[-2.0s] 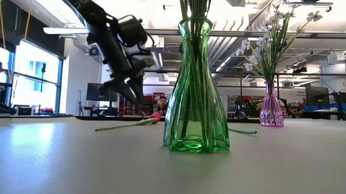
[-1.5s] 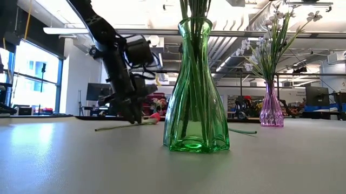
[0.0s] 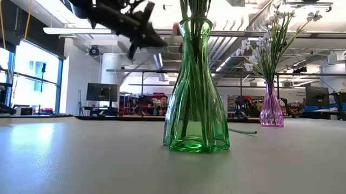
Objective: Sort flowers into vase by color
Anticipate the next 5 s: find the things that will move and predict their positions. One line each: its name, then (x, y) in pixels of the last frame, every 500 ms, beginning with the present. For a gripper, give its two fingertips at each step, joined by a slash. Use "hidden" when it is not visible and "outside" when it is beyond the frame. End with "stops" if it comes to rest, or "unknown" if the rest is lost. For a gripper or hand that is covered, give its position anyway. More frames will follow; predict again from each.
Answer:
red tulip with green stem: (170, 39) (172, 22) (175, 15) (178, 16) (184, 16) (206, 15) (228, 15) (244, 15) (253, 18) (254, 19) (256, 19)
robot's left gripper: (166, 47)/(166, 47) (171, 13)/(171, 13) outside outside outside outside (189, 15)/(190, 12) (188, 17)/(189, 13) stops
robot's right gripper: outside outside outside outside outside outside (227, 22)/(227, 22) (244, 18)/(244, 18) (249, 19)/(249, 19) (250, 16)/(250, 16) (251, 15)/(251, 15)

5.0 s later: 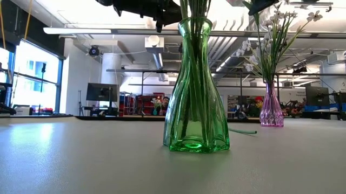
red tulip with green stem: (256, 19) (257, 20) (259, 21) (261, 22) (261, 33) (261, 43) (261, 49) (263, 55) (265, 48) (268, 48) (265, 66)
robot's left gripper: (187, 18)/(188, 14) (185, 18)/(187, 14) (181, 15)/(182, 11) (179, 20)/(181, 17) (179, 22)/(180, 18) (179, 23)/(181, 19) (179, 24)/(180, 21) (176, 31)/(177, 28) (172, 39)/(175, 36) (173, 49)/(175, 46) (167, 32)/(169, 29)
robot's right gripper: (251, 15)/(251, 15) (256, 13)/(256, 13) (257, 13)/(257, 13) (254, 13)/(254, 13) (253, 23)/(253, 23) (260, 32)/(260, 32) (256, 35)/(256, 35) (255, 45)/(256, 45) (250, 31)/(265, 34) outside/(231, 3) (215, 44)/(223, 52)

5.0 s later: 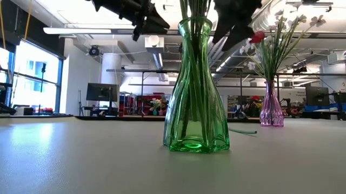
red tulip with long green stem: (221, 128) (221, 128) (221, 128) (221, 128) (221, 128) (221, 128) (220, 124) (217, 107) (225, 47) (243, 5) (249, 4)
robot's left gripper: (167, 32)/(169, 29) (165, 33)/(167, 30) (167, 32)/(170, 28) (161, 35)/(164, 32) (155, 36)/(158, 32) (140, 53)/(144, 51) (131, 60)/(134, 58) (129, 61)/(133, 60) (143, 53)/(146, 51) (152, 45)/(155, 42) (152, 45)/(155, 43)
robot's right gripper: (215, 44)/(223, 52) (216, 35)/(225, 42) (231, 17)/(239, 27) (259, 49)/(268, 52) (263, 62)/(277, 69) (219, 102)/(233, 110) (210, 123)/(220, 128) (215, 126)/(216, 126) (215, 46)/(215, 46) outside outside

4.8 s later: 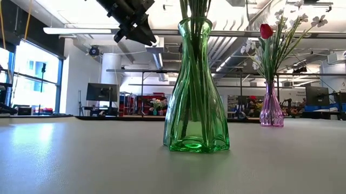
red tulip with long green stem: (247, 4) (252, 4) (258, 4) (264, 5) (269, 5) (269, 9) (270, 13) (267, 17) stops
robot's left gripper: (152, 45)/(155, 42) (151, 45)/(154, 43) (149, 49)/(152, 47) (143, 56)/(146, 54) (144, 57)/(147, 54) (145, 56)/(148, 53) (147, 54)/(150, 50) (151, 50)/(154, 47) (151, 50)/(154, 46) stops
robot's right gripper: outside outside outside outside (297, 24)/(297, 24) (286, 36)/(286, 36) (282, 27)/(282, 27) (276, 30)/(276, 30) (278, 25)/(278, 25) (284, 28)/(284, 28) (286, 24)/(286, 24)

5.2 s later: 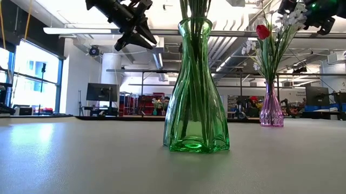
red tulip with green stem: (267, 64) (266, 64) (261, 65) (262, 66) (264, 65) (267, 63) (271, 62) (278, 59) (285, 57) (287, 65) (302, 108)
red tulip with long green stem: (266, 16) (264, 20) (260, 29) (263, 41) (265, 55) (272, 51) (282, 43) (287, 42) (290, 45) (302, 51) (327, 102)
purple glass vase with white flowers: (271, 105) (272, 105) (273, 105) (275, 105) (275, 105) (276, 105) (276, 105) (278, 105) (279, 105) (282, 106) (289, 113)
robot's left gripper: (153, 48)/(156, 44) (153, 48)/(156, 44) (153, 48)/(156, 44) (153, 48)/(156, 44) (156, 44)/(159, 40) (158, 41)/(161, 37) (160, 38)/(163, 34) (163, 35)/(165, 30) (163, 35)/(165, 31) (160, 38)/(163, 35) (158, 41)/(160, 38)
robot's right gripper: (286, 24)/(286, 24) (281, 27)/(281, 27) (274, 36)/(274, 36) (267, 43)/(267, 43) (268, 54)/(268, 54) (273, 42)/(275, 43) (279, 30)/(284, 35) (286, 5)/(288, 15) outside/(282, 4) (250, 42)/(256, 48) (252, 28)/(254, 35)

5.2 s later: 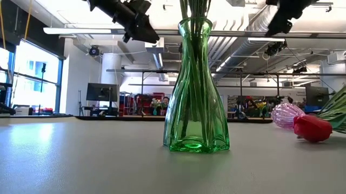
red tulip with green stem: (308, 126) (308, 126) (308, 126) (308, 126) (312, 125) (283, 124) (262, 123) (244, 122) (227, 121) stops
red tulip with long green stem: (336, 123) (336, 123) (336, 123) (336, 123) (339, 124) (330, 119) (298, 117) (261, 117) (224, 117) (224, 116) (224, 114)
purple glass vase with white flowers: (292, 116) (292, 116) (292, 116) (292, 116) (293, 117) (292, 116) (292, 116) (291, 116) (291, 116) (297, 117) (303, 117)
robot's left gripper: (156, 42)/(159, 40) (155, 44)/(157, 42) (145, 56)/(147, 53) (140, 58)/(142, 56) (140, 58)/(142, 56) (140, 58)/(142, 56) (139, 59)/(141, 57) (139, 59)/(141, 57) (138, 59)/(140, 58) stops
robot's right gripper: (267, 29)/(265, 37) (285, 43)/(274, 49) (295, 59)/(276, 62) (317, 83)/(294, 86) (325, 115)/(299, 114) (313, 130)/(289, 127) (296, 131)/(281, 129) (279, 128)/(272, 126) (251, 122)/(253, 124) (244, 124)/(246, 126) (243, 114)/(244, 114)

